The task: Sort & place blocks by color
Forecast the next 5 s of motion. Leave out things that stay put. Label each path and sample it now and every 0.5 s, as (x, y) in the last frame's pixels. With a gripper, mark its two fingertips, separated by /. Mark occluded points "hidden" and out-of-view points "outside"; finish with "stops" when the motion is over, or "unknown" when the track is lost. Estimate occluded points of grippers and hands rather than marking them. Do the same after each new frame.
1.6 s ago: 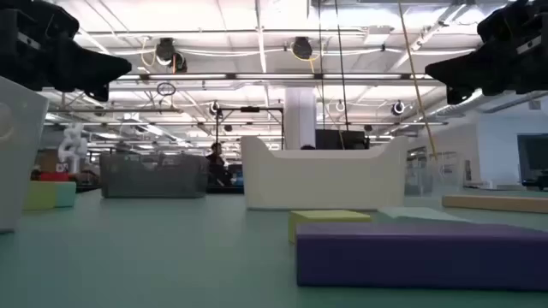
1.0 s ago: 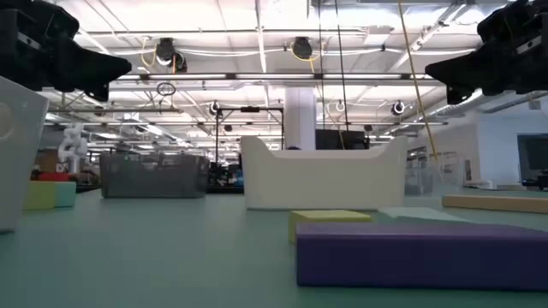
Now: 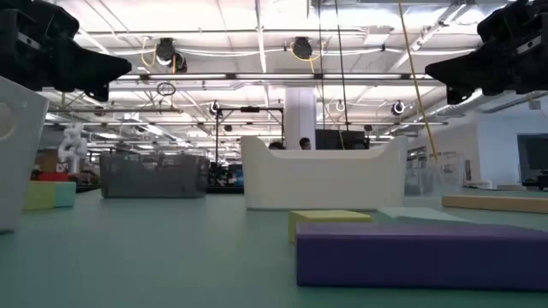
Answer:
robot's right gripper: (431, 80)/(431, 80) (431, 80)/(431, 80) (430, 76)/(430, 76) (430, 38)/(430, 38) (430, 38)/(430, 38) (423, 40)/(423, 40) (425, 29)/(425, 29) (428, 14)/(428, 14) (400, 33)/(400, 35) (387, 75)/(395, 83) (459, 148)/(473, 150)

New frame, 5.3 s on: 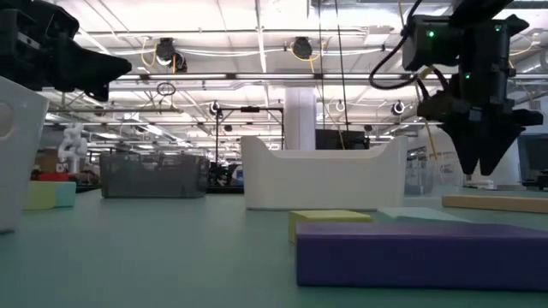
small purple block: hidden hidden hidden hidden (461, 160) (346, 85) (306, 20) (324, 96) (370, 139) hidden hidden
robot's right gripper: (472, 167)/(488, 167) (491, 185)/(507, 182) (492, 197)/(508, 194) (500, 198)/(506, 195) (449, 163)/(455, 164) (326, 66)/(329, 74) (299, 1)/(298, 12) (314, 83)/(318, 87) (361, 131)/(367, 130) (379, 144)/(386, 142) (369, 132)/(382, 133)

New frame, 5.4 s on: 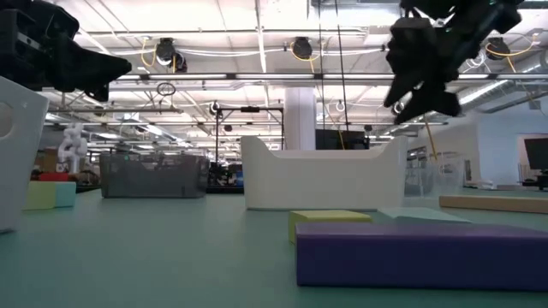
long wooden block: (497, 204) (497, 204) (497, 204) (494, 198) (483, 181) (429, 112) (358, 19) (328, 4) (316, 54) (320, 103) (325, 130)
robot's right gripper: (383, 103)/(392, 118) (458, 149)/(474, 156) (485, 189)/(498, 189) (497, 206)/(505, 204) (472, 183)/(482, 184) (418, 109)/(425, 117) outside/(340, 10) outside (306, 43)/(309, 53) (311, 110)/(316, 114) (320, 131)/(324, 133)

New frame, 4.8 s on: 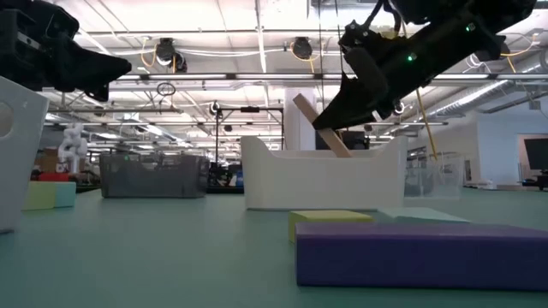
robot's right gripper: (315, 126)/(320, 128) (319, 133)/(325, 136) (322, 29)/(325, 53) outside outside outside outside outside outside outside outside

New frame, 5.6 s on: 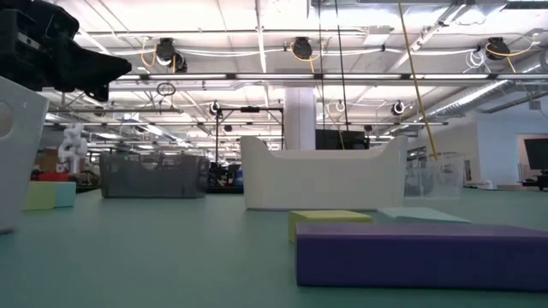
green cylinder block: hidden hidden hidden (353, 2) (287, 0) (271, 18) (257, 29) (246, 32) (251, 54) (261, 81) (262, 81)
robot's left gripper: (130, 67)/(126, 64) (130, 66)/(126, 64) (130, 66)/(126, 64) (130, 66)/(126, 64) (130, 63)/(126, 60) (129, 24)/(126, 20) (131, 26)/(128, 21) (155, 56)/(143, 38) (187, 60)/(178, 43) (231, 72)/(228, 58) (265, 95)/(265, 84)
robot's right gripper: outside outside outside outside outside (277, 3)/(284, 15) (265, 31)/(272, 40) (252, 23)/(257, 34) (252, 42)/(256, 52) (268, 69)/(271, 79) (269, 70)/(271, 79)

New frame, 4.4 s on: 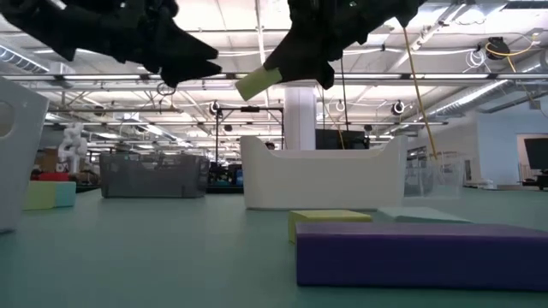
green cylinder block: (261, 81) (262, 81) (262, 81) (261, 80) (250, 40) (199, 75) (164, 131) (152, 182) (145, 186) stops
robot's left gripper: (222, 70)/(218, 55) (260, 91)/(260, 78) (269, 89)/(269, 83) (269, 86)/(270, 80) (259, 46)/(259, 38) (201, 82)/(204, 79) (165, 134)/(171, 134) (152, 147)/(163, 145) (173, 135)/(183, 128) (191, 119)/(198, 109) (197, 111)/(203, 99)
robot's right gripper: (267, 69)/(271, 79) (269, 70)/(271, 79) (268, 68)/(271, 78) (284, 66)/(286, 83) (329, 53)/(333, 77) (342, 79)/(347, 103) (346, 34)/(344, 63) (347, 34)/(344, 64) (343, 47)/(345, 76) (418, 66)/(422, 105) outside

